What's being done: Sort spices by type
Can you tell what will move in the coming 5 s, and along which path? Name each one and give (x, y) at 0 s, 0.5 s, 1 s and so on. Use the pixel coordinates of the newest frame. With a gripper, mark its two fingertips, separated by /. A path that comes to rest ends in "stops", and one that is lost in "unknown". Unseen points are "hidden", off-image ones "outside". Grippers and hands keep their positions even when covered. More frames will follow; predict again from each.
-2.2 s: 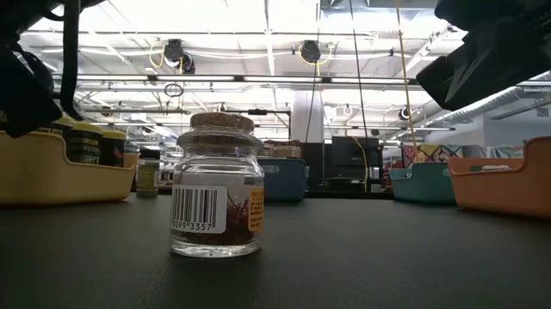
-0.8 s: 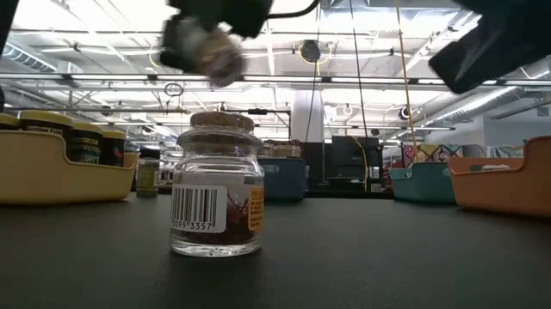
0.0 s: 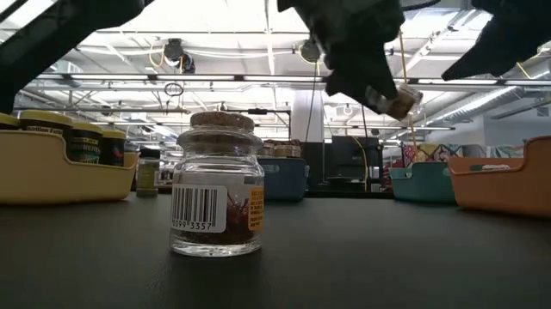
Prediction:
small glass spice jar with cork lid: (394, 100) (444, 111) (437, 106) (410, 95) (420, 82) (421, 82) (428, 68) (437, 52) (447, 50) (445, 53) (435, 28)
left gripper: (385, 112)/(399, 94) (439, 121)/(451, 110) (431, 114)/(441, 106) (405, 104)/(413, 94) (416, 89)/(425, 80) (417, 88)/(426, 78) (399, 78)/(407, 68) (378, 67)/(382, 56) (372, 47)/(377, 36) (304, 91)/(309, 85) (352, 33)/(356, 27)
right gripper: (445, 81)/(442, 76) (476, 95)/(479, 72) (474, 90)/(471, 65) (440, 81)/(436, 75) (443, 79)/(436, 68) (435, 90)/(428, 79) (435, 80)/(432, 67) (437, 65)/(439, 51) (458, 64)/(454, 47) (461, 70)/(453, 54) (453, 45)/(443, 22)

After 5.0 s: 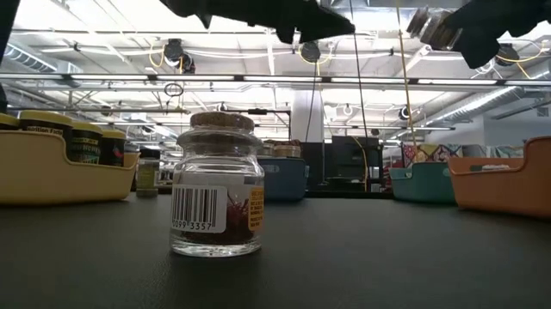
small glass spice jar with cork lid: (435, 28) (437, 26) (439, 23) (442, 37) (430, 33) (418, 37) (421, 29) (416, 38) (399, 64) (449, 93) (492, 121)
left gripper: (352, 33)/(356, 27) (385, 34)/(385, 16) (417, 35)/(414, 4) (425, 39)/(431, 3) (424, 44)/(434, 5) (418, 55)/(431, 15) (418, 50)/(430, 10) (417, 53)/(413, 17) (399, 81)/(393, 49) (454, 104)/(457, 84) (503, 129)/(512, 118)
right gripper: (453, 45)/(443, 22) (454, 44)/(446, 19) (454, 44)/(449, 15) (455, 60)/(449, 30) (438, 57)/(437, 24) (431, 60)/(425, 29) (429, 55)/(430, 21) (431, 60)/(420, 28) (417, 57)/(412, 37) (420, 60)/(413, 36) (424, 67)/(415, 42)

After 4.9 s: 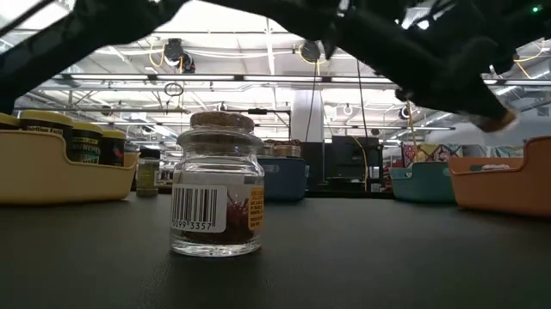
small glass spice jar with cork lid: (489, 115) (505, 147) (499, 154) (499, 157) (499, 157) hidden hidden hidden hidden hidden hidden
left gripper: (498, 123)/(508, 112) (521, 154)/(527, 142) (513, 163)/(520, 154) (510, 166)/(516, 157) (510, 167)/(516, 159) (514, 162)/(519, 153) (459, 130)/(465, 121) (388, 92)/(395, 82) (309, 68)/(317, 58) (264, 55)/(271, 43) (252, 50)/(260, 37)
right gripper: (422, 62)/(413, 36) (435, 86)/(422, 67) (448, 116)/(435, 101) (476, 134)/(466, 124) (502, 141)/(494, 135) (509, 147)/(501, 139) (523, 144)/(515, 135) (541, 138)/(533, 131) (549, 139)/(548, 131) (549, 159)/(549, 153) (549, 173)/(546, 169)

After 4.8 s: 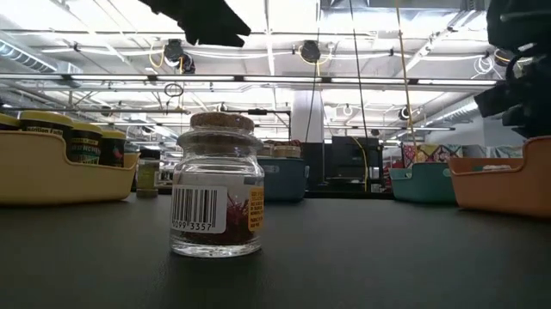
small glass spice jar with cork lid: hidden hidden hidden (537, 135) (506, 142) (481, 140) (464, 121) (443, 84) (422, 48) (420, 45) (424, 51)
small spice jar with white label: (497, 175) (511, 154) hidden hidden hidden hidden hidden hidden hidden hidden hidden
left gripper: (244, 45)/(251, 32) (265, 56)/(272, 45) (264, 54)/(271, 43) (266, 52)/(272, 39) (265, 52)/(271, 40) (264, 55)/(269, 43) (275, 47)/(280, 36) (300, 27)/(306, 20) (326, 7)/(332, 3) (350, 12)/(357, 5) (373, 22)/(380, 10)
right gripper: (549, 172)/(549, 167) (549, 176)/(541, 172) (549, 159)/(549, 156) (547, 136)/(526, 134) (524, 147)/(493, 146) (498, 152)/(467, 145) (481, 130)/(449, 125) (451, 80)/(429, 94) (421, 31)/(409, 63) (418, 25)/(407, 62) (421, 30)/(410, 69)

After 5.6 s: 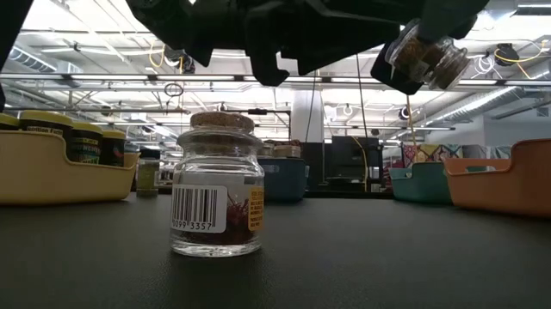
small glass spice jar with cork lid: (428, 58) (431, 54) (435, 51) (437, 49) (436, 50) (437, 52) (429, 58) (378, 26) (321, 20) (299, 32) (290, 32)
left gripper: (401, 34)/(409, 17) (408, 43)/(418, 22) (415, 51)/(426, 26) (421, 58)/(433, 30) (422, 58)/(433, 32) (422, 58)/(433, 35) (413, 60)/(425, 42) (361, 27)/(373, 18) (310, 24)/(319, 9) (291, 40)/(296, 15) (283, 46)/(283, 15)
right gripper: (425, 36)/(413, 77) (429, 34)/(413, 76) (433, 32)/(413, 74) (436, 31)/(413, 73) (434, 33)/(413, 75) (433, 35)/(414, 77) (435, 39)/(404, 80) (417, 32)/(383, 72) (378, 38)/(360, 48) (339, 38)/(332, 31) (305, 26)/(300, 21)

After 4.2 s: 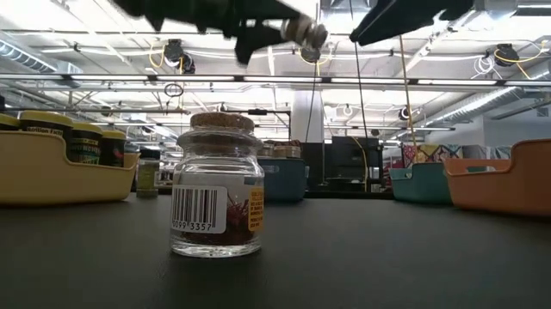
small glass spice jar with cork lid: (304, 32) (295, 32) (289, 25) (287, 15) (285, 14) (336, 16) (445, 73) (502, 135) (499, 165) (497, 173) (500, 174)
left gripper: (295, 37)/(303, 15) (288, 43)/(291, 15) (283, 42)/(282, 10) (283, 34)/(281, 2) (280, 33)/(276, 0) (259, 49)/(257, 16) (248, 62)/(251, 36) (248, 56)/(251, 31) (248, 47)/(252, 27) stops
right gripper: (360, 45)/(350, 37) (325, 33)/(319, 27) (300, 25)/(298, 18) (290, 21)/(294, 10) (288, 20)/(293, 9) (342, 18)/(340, 22) (460, 65)/(448, 59) (519, 131)/(503, 120) (512, 164)/(495, 155) (508, 172)/(490, 167) (498, 146)/(480, 153)

